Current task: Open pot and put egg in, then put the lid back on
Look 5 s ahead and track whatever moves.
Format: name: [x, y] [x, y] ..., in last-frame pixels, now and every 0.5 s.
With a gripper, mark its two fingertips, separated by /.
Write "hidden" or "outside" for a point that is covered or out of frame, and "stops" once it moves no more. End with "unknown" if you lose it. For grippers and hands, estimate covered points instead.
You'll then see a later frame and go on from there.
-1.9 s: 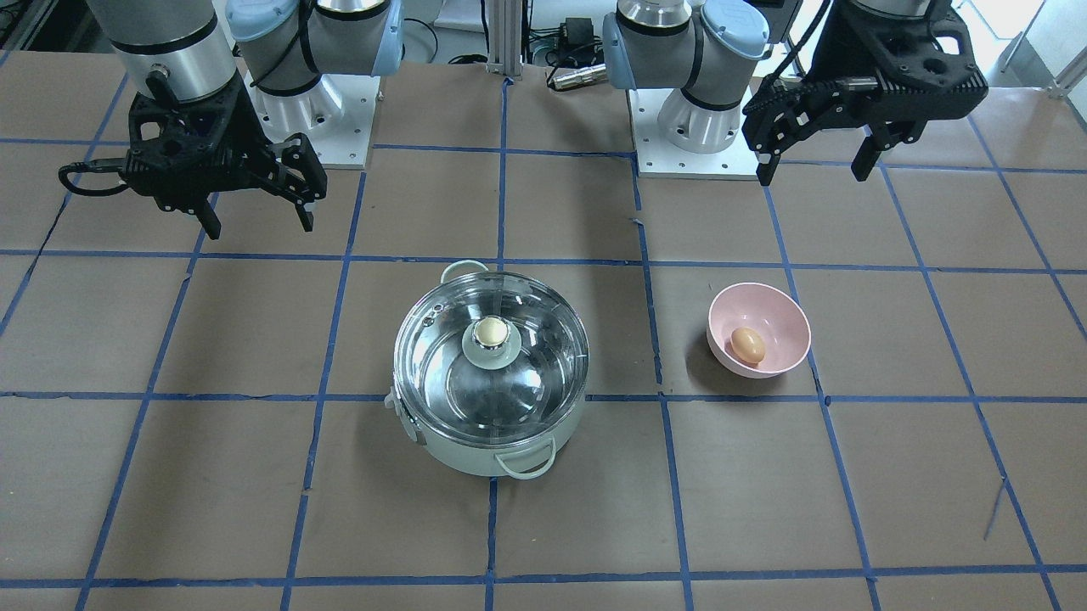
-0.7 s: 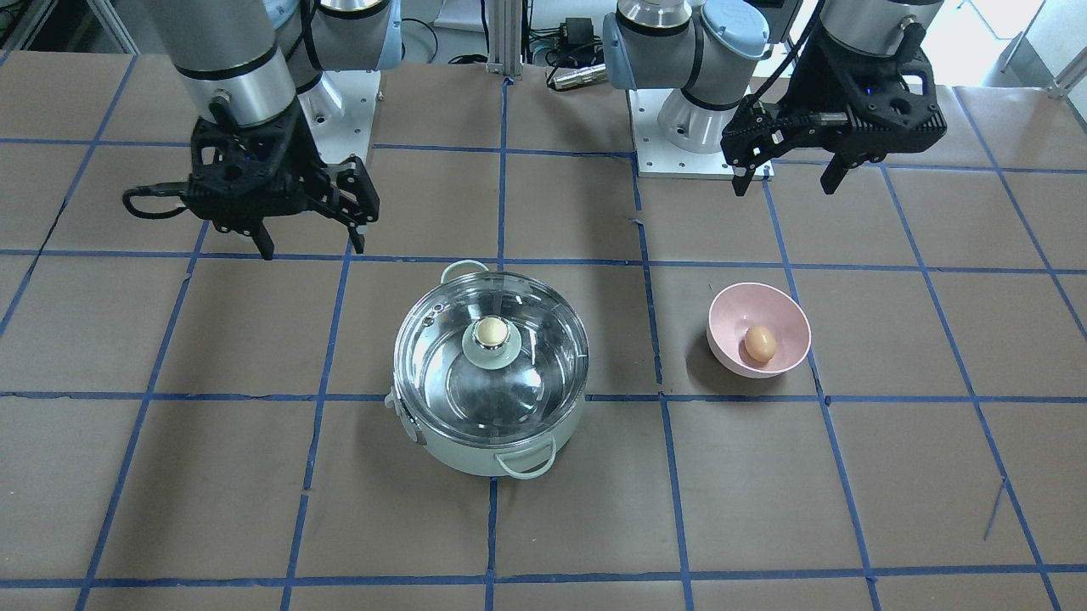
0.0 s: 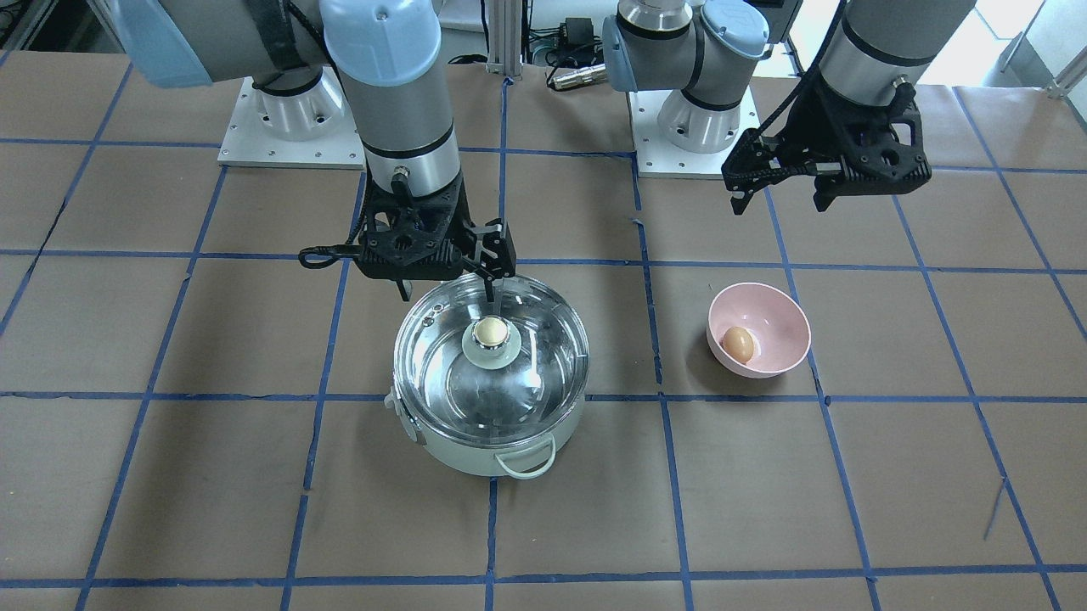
glass pot lid: [491, 356] [491, 356] [491, 356] [491, 356] [491, 356] [491, 356] [491, 356] [485, 356] [471, 356] [416, 334] [320, 290]
robot's left gripper: [815, 211]/[743, 215] [828, 267]/[766, 277] [802, 312]/[747, 322] [789, 330]/[735, 337] [783, 332]/[728, 337] [780, 340]/[725, 341] [784, 340]/[730, 339] [783, 342]/[730, 341] [779, 343]/[726, 342] [772, 345]/[725, 344] [754, 348]/[729, 347]
robot's right gripper: [506, 310]/[430, 308] [540, 328]/[468, 324] [540, 336]/[473, 334] [529, 343]/[476, 342] [526, 347]/[469, 348] [524, 357]/[471, 357] [523, 358]/[472, 358] [518, 359]/[477, 359] [508, 359]/[468, 359] [451, 335]/[408, 335] [344, 284]/[297, 285]

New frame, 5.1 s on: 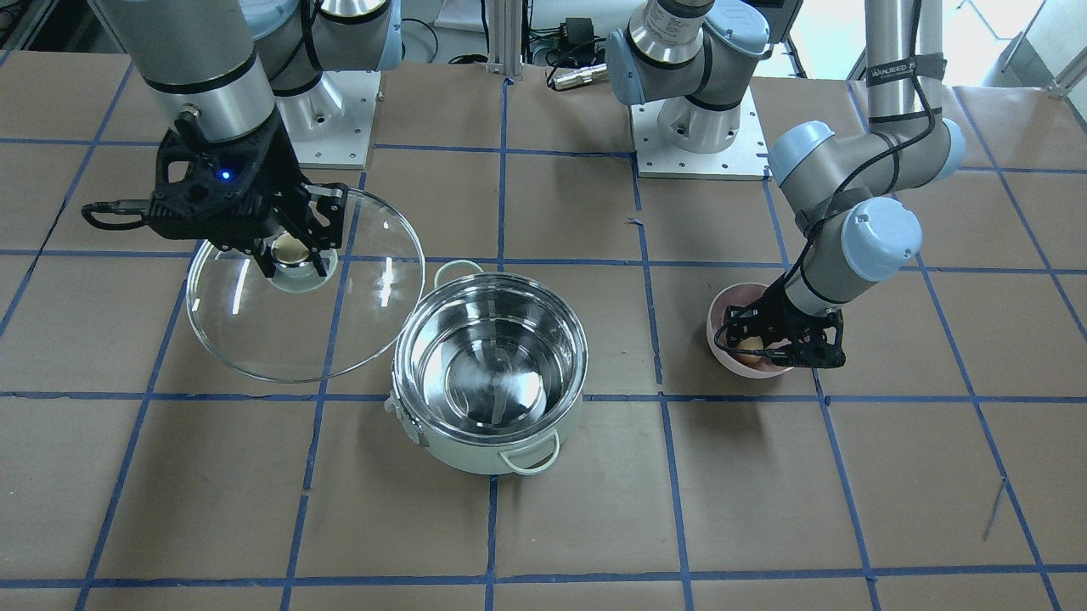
glass pot lid: [306, 283] [285, 277] [265, 270] [245, 263] [245, 260] [245, 257] [247, 257] [251, 259] [254, 260] [257, 260] [291, 271]
brown egg: [749, 346] [743, 342] [737, 338] [730, 334] [661, 340] [591, 345] [547, 371] [535, 381] [538, 382] stops
robot's left gripper: [755, 348]/[729, 348] [760, 349]/[734, 349] [775, 346]/[747, 345] [760, 326]/[729, 326] [676, 328]/[642, 327] [604, 339]/[568, 338] [571, 369]/[536, 370] [559, 379]/[526, 380] [558, 376]/[526, 376] [571, 372]/[515, 371] [623, 360]/[551, 360]
robot's right gripper: [333, 278]/[285, 279] [298, 267]/[250, 269] [261, 271]/[213, 272] [263, 259]/[215, 261] [264, 253]/[216, 254] [264, 253]/[217, 254] [266, 255]/[219, 256] [269, 257]/[223, 258] [269, 257]/[223, 258] [269, 257]/[223, 258] [292, 256]/[246, 257]

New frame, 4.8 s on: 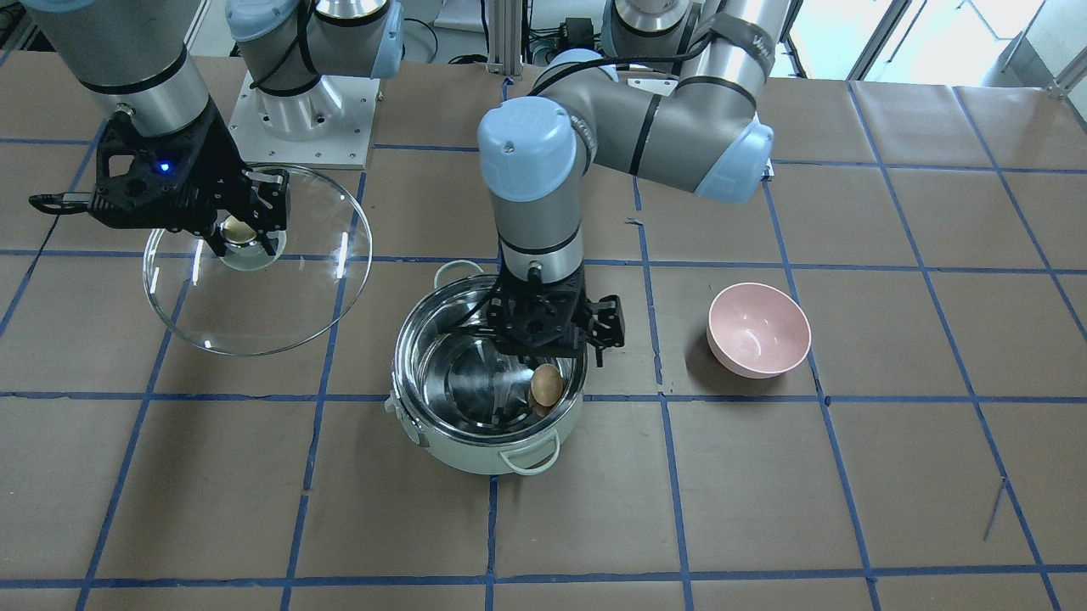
glass pot lid: [258, 260] [340, 287] [422, 314] [485, 336] [497, 345] [500, 349] [498, 350] [495, 352] stops
robot's left gripper: [585, 368]/[520, 366] [712, 322]/[636, 326] [796, 249]/[723, 256] [837, 207]/[764, 216] [840, 209]/[765, 219] [830, 209]/[752, 214] [827, 212]/[747, 214] [823, 221]/[744, 222] [816, 226]/[737, 226] [823, 222]/[743, 223] [821, 219]/[741, 220]
robot's right gripper: [276, 256]/[230, 257] [337, 260]/[292, 261] [457, 296]/[414, 300] [512, 326]/[472, 331] [525, 333]/[486, 339] [524, 336]/[485, 343] [521, 338]/[483, 346] [520, 344]/[482, 353] [518, 348]/[480, 358] [516, 352]/[475, 362] [524, 348]/[457, 365]

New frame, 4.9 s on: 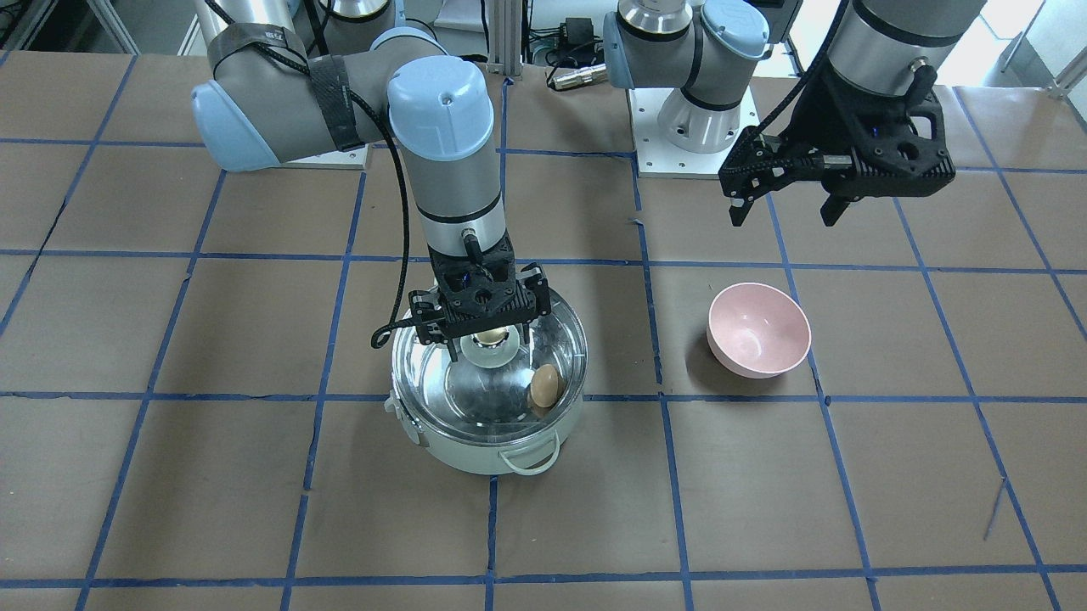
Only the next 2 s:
robot's left gripper: [821, 220]/[741, 221] [822, 207]/[742, 208] [828, 197]/[747, 199] [822, 193]/[742, 195] [821, 188]/[740, 189]
robot's right gripper: [525, 348]/[461, 364] [418, 351]/[334, 365] [303, 272]/[213, 281] [311, 238]/[226, 245] [310, 237]/[226, 244]

